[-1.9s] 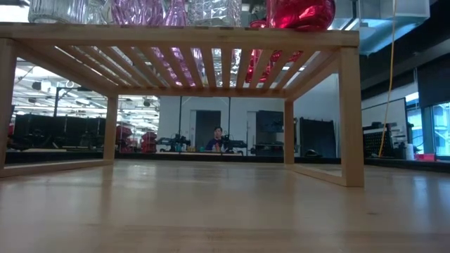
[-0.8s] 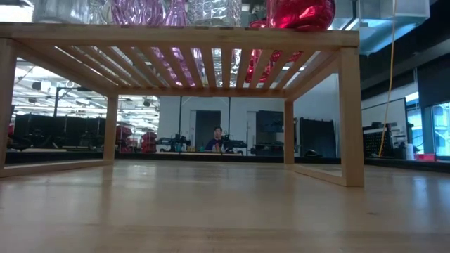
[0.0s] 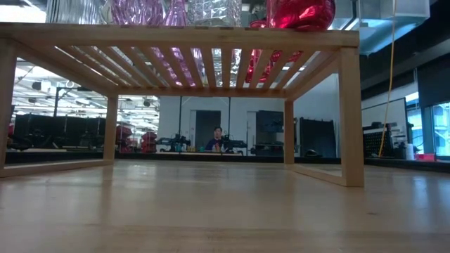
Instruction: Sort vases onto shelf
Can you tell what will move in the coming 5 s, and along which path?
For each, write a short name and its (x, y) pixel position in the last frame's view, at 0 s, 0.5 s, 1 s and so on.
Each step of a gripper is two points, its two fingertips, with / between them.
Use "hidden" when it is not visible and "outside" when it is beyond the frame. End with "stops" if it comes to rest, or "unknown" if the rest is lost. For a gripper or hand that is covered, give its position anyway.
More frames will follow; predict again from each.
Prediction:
wooden slatted shelf: (179, 104) (179, 104) (179, 104) (186, 106) (206, 110) (232, 114) (258, 118) (259, 118) (259, 119) (259, 119) (275, 119)
tall clear ribbed vase: (73, 6) (73, 6) (73, 6) (82, 7) (110, 12) (139, 19) (167, 25) (168, 25) (168, 26) (169, 26) (184, 28)
bulbous purple vase: (137, 7) (137, 7) (137, 7) (146, 9) (167, 15) (192, 22) (217, 30) (217, 30) (217, 30) (217, 31) (230, 32)
narrow-necked purple vase: (177, 39) (177, 39) (177, 39) (182, 41) (198, 45) (217, 50) (236, 56) (236, 56) (236, 56) (236, 56) (247, 57)
clear square-patterned vase: (215, 8) (215, 8) (215, 8) (221, 10) (239, 16) (258, 23) (277, 30) (277, 31) (277, 31) (276, 32) (292, 34)
bulbous red vase: (304, 8) (304, 8) (304, 8) (308, 10) (321, 14) (336, 20) (352, 27) (351, 27) (351, 27) (351, 27) (365, 29)
red ribbed vase: (288, 11) (288, 11) (288, 11) (292, 12) (303, 18) (317, 24) (332, 31) (332, 31) (332, 31) (332, 32) (343, 34)
small red vase: (262, 52) (262, 52) (262, 52) (265, 54) (275, 59) (289, 63) (302, 67) (303, 68) (303, 68) (304, 68) (311, 70)
clear flared vase: (225, 39) (225, 39) (225, 39) (229, 40) (242, 43) (257, 46) (273, 49) (273, 49) (273, 50) (274, 50) (283, 50)
small clear rounded vase: (101, 25) (101, 25) (101, 25) (108, 27) (129, 35) (153, 41) (176, 48) (177, 48) (178, 48) (179, 49) (187, 49)
robot's left gripper: outside outside outside (6, 43)/(6, 43) (47, 51)/(47, 51) (96, 56)/(96, 56) (139, 58)/(139, 58) (136, 64)/(136, 64) (101, 66)/(101, 66) (118, 79)/(118, 79) (137, 78)/(137, 78)

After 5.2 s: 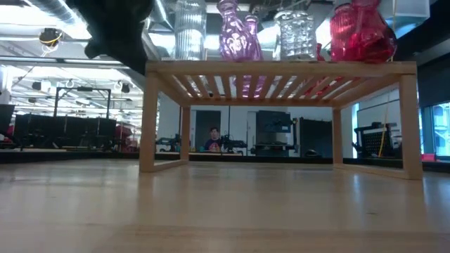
bulbous purple vase: (236, 32) (237, 33) (238, 34) (238, 34) (238, 34) (238, 34) (239, 34) (240, 34) (245, 35) stops
robot's left gripper: (150, 75)/(150, 75) (151, 81)/(151, 81) (138, 84)/(138, 84) (128, 34)/(128, 34) (109, 18)/(109, 18) (109, 23)/(109, 23) stops
robot's right gripper: outside outside outside outside outside outside outside (230, 1)/(230, 1) (239, 6)/(239, 6) (247, 5)/(247, 5) outside

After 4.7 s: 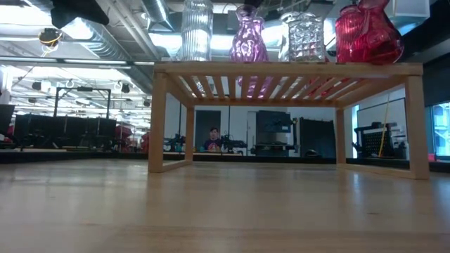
tall clear ribbed vase: (197, 30) (197, 30) (197, 30) (197, 30) (197, 30) (197, 30) (201, 34) (205, 37) (208, 39) (211, 39) (214, 40)
bulbous purple vase: (248, 37) (248, 37) (248, 37) (248, 37) (248, 37) (248, 37) (249, 43) (252, 47) (254, 48) (256, 49) (258, 50)
narrow-necked purple vase: (256, 58) (256, 58) (256, 58) (256, 58) (256, 58) (256, 58) (256, 62) (256, 64) (257, 65) stops
clear square-patterned vase: (307, 37) (307, 37) (307, 37) (307, 37) (307, 37) (307, 37) (304, 46) (305, 51) (306, 53) stops
bulbous red vase: (379, 32) (379, 32) (379, 32) (379, 32) (379, 32) (379, 32) (368, 39) (365, 45) (366, 47) stops
red ribbed vase: (353, 37) (353, 37) (353, 37) (353, 37) (353, 37) (353, 37) (348, 44) (346, 48) (346, 50) stops
clear flared vase: (292, 51) (292, 51) (292, 51) (292, 51) (292, 51) (292, 51) (291, 56) (291, 59) (292, 60) stops
small clear rounded vase: (193, 51) (193, 51) (193, 51) (193, 51) (193, 51) (193, 51) (194, 55) (195, 58) (197, 59) (200, 60) (202, 60)
robot's left gripper: (109, 23)/(109, 23) (106, 33)/(106, 33) (135, 71)/(135, 71) (156, 95)/(156, 95) (161, 104)/(161, 104) (161, 102)/(161, 102) (161, 102)/(161, 102) (164, 98)/(164, 98) (179, 98)/(179, 98) (185, 93)/(185, 93) (191, 104)/(191, 104)
robot's right gripper: (247, 4)/(247, 4) outside outside outside (260, 5)/(260, 5) (258, 59)/(258, 59) (259, 71)/(259, 71) (264, 76)/(264, 76) stops

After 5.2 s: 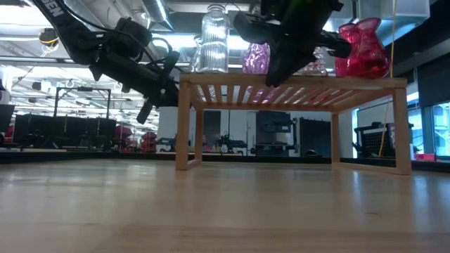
wooden slatted shelf: (293, 124) (294, 125) (290, 126) (293, 126) (297, 126) (300, 126) (302, 127) stops
tall clear ribbed vase: (215, 40) (219, 45) (221, 51) (225, 51) (229, 51) (233, 53) (236, 57) stops
bulbous purple vase: (259, 50) (261, 55) (261, 60) (264, 60) (268, 60) (270, 62) (272, 66) stops
narrow-necked purple vase: (262, 67) (262, 70) (260, 74) (262, 74) (264, 75) (267, 76) (270, 78) stops
clear square-patterned vase: (310, 55) (310, 60) (307, 65) (311, 65) (314, 66) (316, 68) (317, 70) stops
bulbous red vase: (369, 49) (366, 55) (358, 62) (361, 62) (364, 63) (366, 64) stops
red ribbed vase: (349, 52) (347, 57) (341, 63) (343, 63) (346, 63) (347, 64) stops
small red vase: (316, 79) (314, 82) (309, 84) (312, 85) (314, 85) (316, 86) stops
clear flared vase: (295, 61) (295, 64) (292, 67) (295, 68) (297, 68) (299, 69) (301, 71) stops
small clear rounded vase: (203, 60) (206, 64) (207, 67) (209, 68) (212, 68) (215, 69) (219, 72) stops
robot's left gripper: (191, 105)/(191, 105) (193, 100)/(193, 100) (193, 100)/(193, 100) (194, 99)/(194, 99) (196, 97)/(196, 97) (208, 97)/(208, 97) (203, 107)/(203, 107) (198, 116)/(198, 116) (189, 125)/(189, 125) (187, 75)/(187, 75) outside
robot's right gripper: (270, 77)/(270, 77) (272, 80)/(272, 80) (271, 84)/(271, 84) (270, 83)/(270, 83) (270, 83)/(270, 83) (261, 82)/(261, 82) (261, 85)/(261, 85) (262, 85)/(262, 85) (263, 73)/(263, 73) outside outside

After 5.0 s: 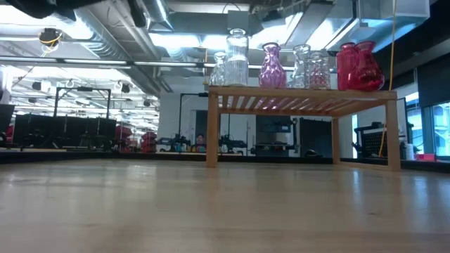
robot's left gripper: outside outside outside outside (123, 32)/(123, 32) (123, 33)/(123, 33) (123, 33)/(123, 33) (125, 38)/(125, 38) (192, 3)/(192, 3) (203, 80)/(203, 80) (214, 84)/(214, 84)
robot's right gripper: outside outside outside outside outside (363, 29)/(363, 29) (363, 50)/(363, 50) (365, 38)/(365, 38) (356, 31)/(356, 31) (351, 15)/(351, 15) (351, 16)/(351, 16)

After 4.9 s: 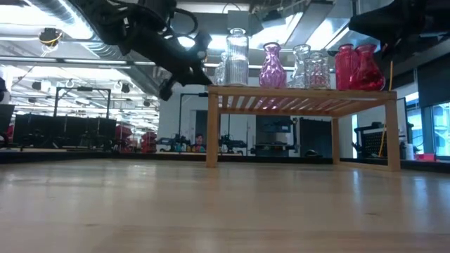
robot's left gripper: (211, 82)/(211, 82) (202, 84)/(202, 84) (186, 37)/(186, 37) (135, 34)/(135, 34) (120, 56)/(120, 56) (117, 68)/(117, 68) (117, 76)/(117, 76) stops
robot's right gripper: (351, 16)/(351, 16) (353, 12)/(353, 12) (354, 18)/(354, 18) (368, 22)/(368, 22) (373, 51)/(373, 51) (385, 92)/(385, 92) (398, 121)/(398, 121) stops

